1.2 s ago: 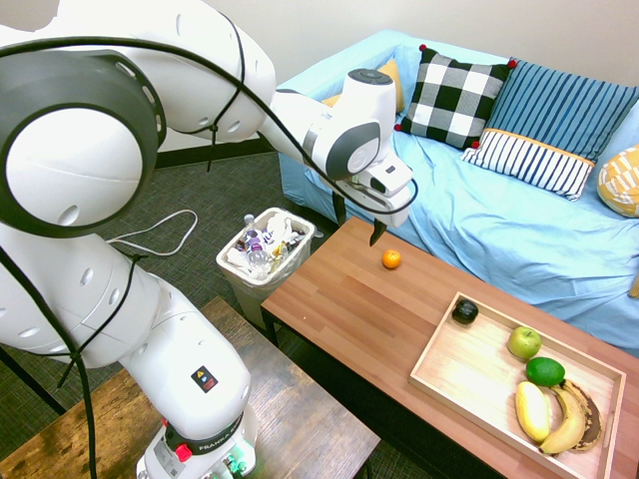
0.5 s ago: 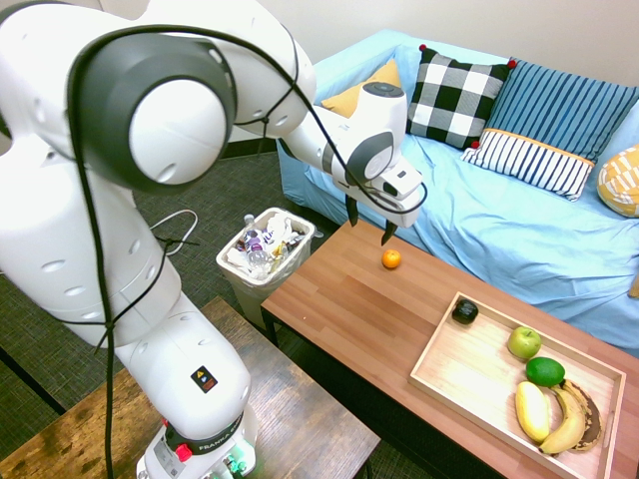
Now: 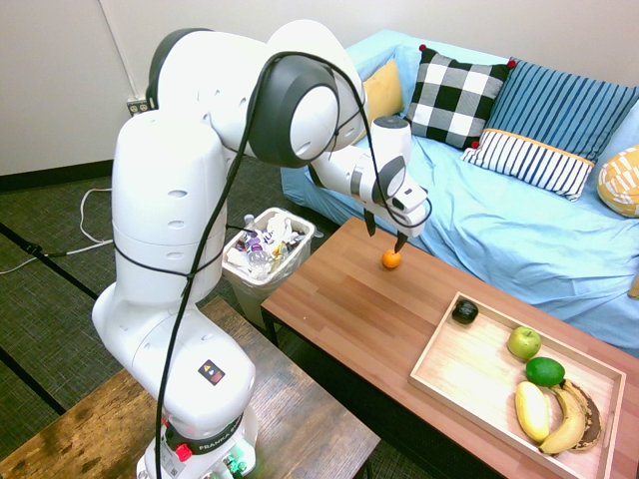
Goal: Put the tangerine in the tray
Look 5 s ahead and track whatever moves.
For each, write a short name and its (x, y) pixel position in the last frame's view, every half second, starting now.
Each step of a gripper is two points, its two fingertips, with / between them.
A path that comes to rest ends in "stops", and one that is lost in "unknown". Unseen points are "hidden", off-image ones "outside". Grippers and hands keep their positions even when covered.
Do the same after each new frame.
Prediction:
orange tangerine: (391, 259) (391, 259) (391, 259) (391, 259) (391, 259) (405, 247) (445, 251) (473, 295) (473, 338) (465, 367) (465, 370)
gripper: (397, 247)/(374, 231) (401, 254)/(381, 240) (401, 264)/(381, 250) (401, 267)/(382, 253) (402, 264)/(386, 252) (405, 255)/(394, 248) (451, 244)/(439, 235) (488, 299)/(476, 288) (481, 356)/(471, 342) (471, 376)/(462, 362) (472, 377)/(464, 363)

